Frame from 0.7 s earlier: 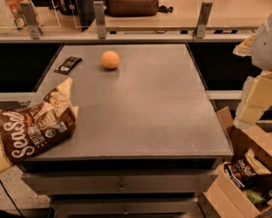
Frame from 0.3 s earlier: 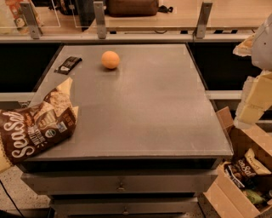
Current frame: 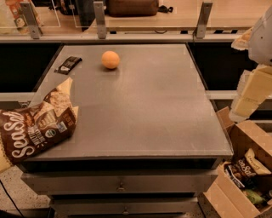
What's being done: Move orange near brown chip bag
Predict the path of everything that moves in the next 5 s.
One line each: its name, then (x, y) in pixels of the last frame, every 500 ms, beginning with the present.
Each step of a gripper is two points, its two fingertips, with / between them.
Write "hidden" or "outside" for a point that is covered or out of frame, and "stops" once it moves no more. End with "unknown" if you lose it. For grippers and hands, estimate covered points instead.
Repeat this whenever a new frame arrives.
robot gripper: (235, 118)/(233, 46) (206, 93)/(207, 32) (183, 83)/(188, 29) (164, 80)/(172, 32) (145, 77)/(156, 35) (138, 76)/(150, 36) (129, 75)/(144, 39) (120, 75)/(138, 42) (113, 76)/(131, 44) (108, 76)/(126, 44) (105, 75)/(123, 43)

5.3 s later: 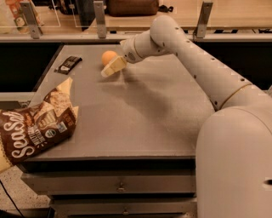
orange: (110, 60) (110, 59) (110, 59) (110, 59) (112, 63) (112, 69) (110, 77) (103, 85) (97, 92) (92, 98) (88, 101)
robot gripper: (104, 75)/(121, 43) (103, 73)/(117, 46) (104, 68)/(110, 52) (105, 67)/(110, 53) (108, 72)/(111, 56) (109, 79)/(111, 61) (108, 87)/(108, 68) (102, 96)/(100, 75) (97, 103)/(92, 83) (93, 110)/(86, 88) (89, 113)/(82, 91)

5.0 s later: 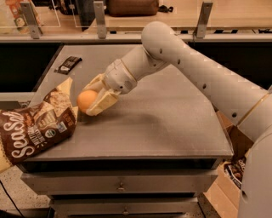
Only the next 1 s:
robot gripper: (89, 113)/(82, 91) (97, 117)/(82, 78) (102, 111)/(82, 61)

